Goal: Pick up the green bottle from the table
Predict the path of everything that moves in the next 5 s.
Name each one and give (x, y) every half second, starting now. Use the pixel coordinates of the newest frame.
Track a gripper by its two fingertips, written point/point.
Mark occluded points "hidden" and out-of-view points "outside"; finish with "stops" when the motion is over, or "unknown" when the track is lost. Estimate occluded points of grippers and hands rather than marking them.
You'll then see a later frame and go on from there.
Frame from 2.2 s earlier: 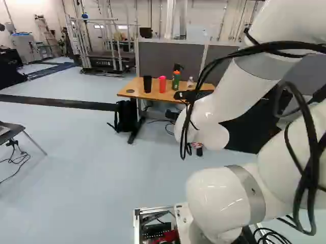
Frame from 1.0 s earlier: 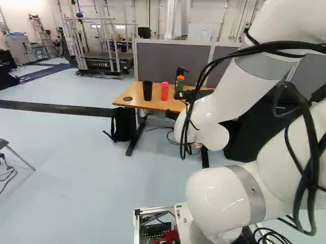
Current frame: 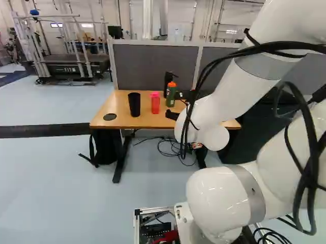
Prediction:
robot's right gripper: (167, 109)/(189, 108) (167, 109)/(189, 108) (167, 108)/(189, 108) (167, 108)/(189, 107) (167, 100)/(189, 100) (168, 91)/(189, 91) (169, 86)/(189, 87) (169, 86)/(189, 86) (170, 86)/(189, 86) (170, 87)/(189, 88) (170, 89)/(188, 90)

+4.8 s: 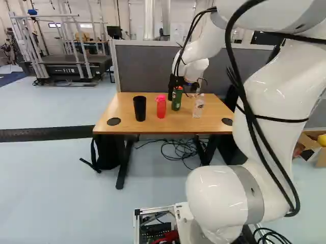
green bottle with orange cap: (177, 98) (177, 98) (177, 98) (177, 98) (177, 98) (176, 97) (176, 94) (177, 90) (178, 88) stops
robot's right gripper: (170, 88)/(188, 89) (170, 91)/(188, 91) (169, 91)/(186, 91) (167, 95)/(183, 95) (165, 96)/(182, 96) (173, 98)/(173, 98) (173, 94)/(174, 94) (174, 90)/(174, 90) (174, 87)/(174, 87) stops

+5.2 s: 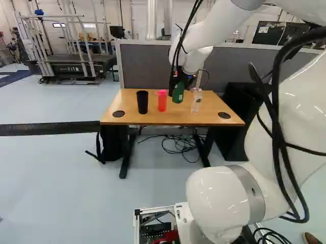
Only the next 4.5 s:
green bottle with orange cap: (179, 88) (179, 88) (179, 88) (179, 90) (178, 93) (178, 98) hidden (180, 109) (180, 111) (181, 113)
robot's right gripper: (175, 87)/(175, 87) (175, 87)/(175, 87) (175, 87)/(175, 87) (175, 89)/(175, 89) (174, 91)/(175, 91) (174, 95)/(175, 95) (175, 100)/(175, 100) (176, 104)/(176, 104) (176, 107)/(177, 107) (177, 108)/(177, 108)

